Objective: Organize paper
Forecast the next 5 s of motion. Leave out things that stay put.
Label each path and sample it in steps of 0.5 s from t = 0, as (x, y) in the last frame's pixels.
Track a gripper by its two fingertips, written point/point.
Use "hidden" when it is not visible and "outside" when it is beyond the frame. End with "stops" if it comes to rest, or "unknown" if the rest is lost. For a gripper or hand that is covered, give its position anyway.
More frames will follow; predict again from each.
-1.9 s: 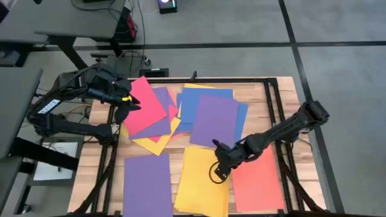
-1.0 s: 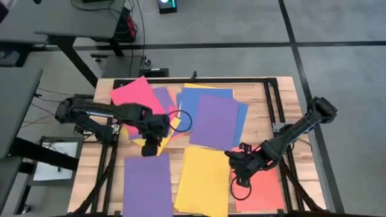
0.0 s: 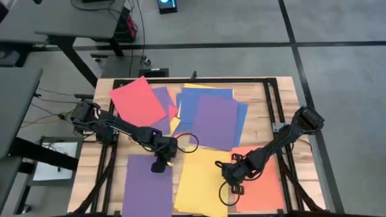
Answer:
left gripper: (162, 165)/(166, 149) (166, 166)/(170, 150) (171, 168)/(176, 152) (172, 170)/(177, 154) (173, 171)/(178, 155) (170, 172)/(175, 156) (167, 172)/(172, 156) (164, 172)/(168, 157) (157, 177)/(163, 162) (151, 183)/(156, 169) (146, 186)/(152, 172)

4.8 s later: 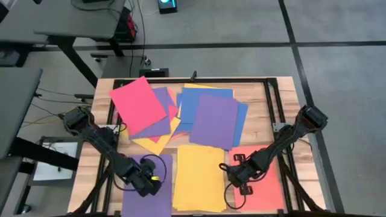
purple paper stack: (147, 187) (146, 187) (144, 182) (142, 177) (142, 174) (143, 176) (141, 178) stops
left gripper: (147, 187)/(153, 173) (145, 184)/(151, 170) (145, 180)/(150, 167) (145, 178)/(151, 163) (147, 176)/(151, 160) (149, 177)/(150, 160) (148, 180)/(149, 163) (158, 190)/(160, 171) (172, 202)/(174, 182) (165, 203)/(172, 183) (168, 204)/(174, 184)
right gripper: (239, 184)/(235, 163) (239, 184)/(235, 163) (239, 184)/(235, 163) (239, 184)/(235, 163) (239, 184)/(235, 163) (239, 184)/(235, 163) (239, 184)/(235, 163) (239, 185)/(234, 164) (244, 193)/(235, 173) (236, 197)/(227, 177) (234, 198)/(228, 179)

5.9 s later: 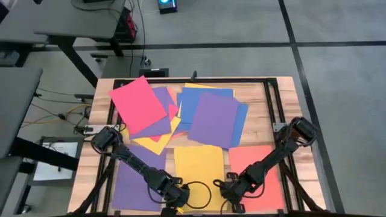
left gripper: (172, 205)/(177, 186) (167, 207)/(173, 187) (167, 209)/(173, 190) (166, 206)/(172, 186) (167, 185)/(170, 165) (176, 142)/(174, 124) (190, 121)/(188, 106) (200, 119)/(198, 107) stops
right gripper: (232, 201)/(228, 181) (232, 204)/(228, 185) (231, 204)/(227, 185) (234, 203)/(229, 183) (243, 186)/(237, 164) (243, 140)/(240, 122) (235, 106)/(236, 97) (233, 101)/(234, 94) (233, 101)/(233, 96) (234, 100)/(235, 96) (236, 98)/(236, 96)

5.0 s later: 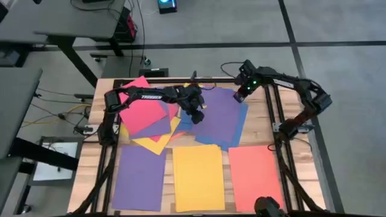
purple paper sheet: (217, 114) (214, 104) (212, 94) (214, 92) (217, 96) (218, 100) (217, 103) (217, 106) (217, 110) (218, 116) (219, 126)
left gripper: (201, 118)/(199, 109) (197, 102)/(195, 94) (193, 87)/(191, 79) (194, 80)/(192, 73) (198, 79)/(197, 71) (204, 77)/(201, 64) (207, 79)/(206, 67) (210, 82)/(210, 70) (212, 83)/(211, 73) (212, 86)/(212, 76) (207, 91)/(204, 80)
right gripper: (236, 98)/(236, 96) (236, 95)/(236, 93) (235, 92)/(236, 90) (234, 94)/(235, 92) (233, 99)/(233, 97) (232, 102)/(232, 101) (231, 103)/(232, 101) (231, 104)/(231, 102) (233, 109)/(234, 107) (237, 116)/(238, 114) (241, 114)/(241, 112)

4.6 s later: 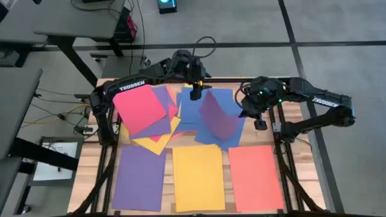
purple paper sheet: (218, 118) (220, 128) (220, 130) (215, 127) (212, 124) (212, 123) (210, 119) (208, 114) (202, 115) (189, 119) (171, 126)
left gripper: (212, 87)/(212, 77) (204, 91)/(202, 81) (200, 93)/(198, 85) (201, 95)/(200, 88) (202, 97)/(201, 90) (203, 103)/(202, 96) (202, 107)/(201, 102) (198, 107)/(197, 105) (191, 108)/(191, 106) (180, 111)/(180, 109) (162, 119)/(161, 118)
right gripper: (238, 118)/(239, 116) (241, 113)/(242, 111) (238, 108)/(238, 106) (233, 103)/(234, 101) (232, 101)/(233, 99) (231, 100)/(232, 98) (229, 97)/(229, 96) (226, 94)/(227, 92) (227, 87)/(229, 83) (235, 81)/(235, 75) (223, 109)/(223, 104)

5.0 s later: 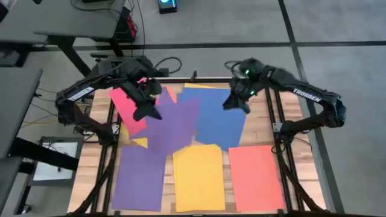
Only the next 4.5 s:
purple paper sheet: (171, 126) (157, 130) (153, 134) (154, 134) (158, 141) (163, 143) (158, 155) (143, 177) (140, 178) (138, 180)
left gripper: (162, 119)/(161, 118) (142, 128)/(142, 126) (138, 129)/(138, 127) (144, 122)/(143, 121) (130, 104)/(128, 100) (120, 96)/(118, 91) (117, 105)/(115, 100) (116, 111)/(115, 106) stops
right gripper: (223, 109)/(223, 104) (190, 133)/(189, 125) (168, 139)/(173, 134) (164, 137)/(165, 136) (164, 138)/(165, 136) (164, 137)/(165, 135) (152, 147)/(153, 146) (137, 166)/(140, 163) (142, 166)/(150, 161) (147, 165)/(159, 158)

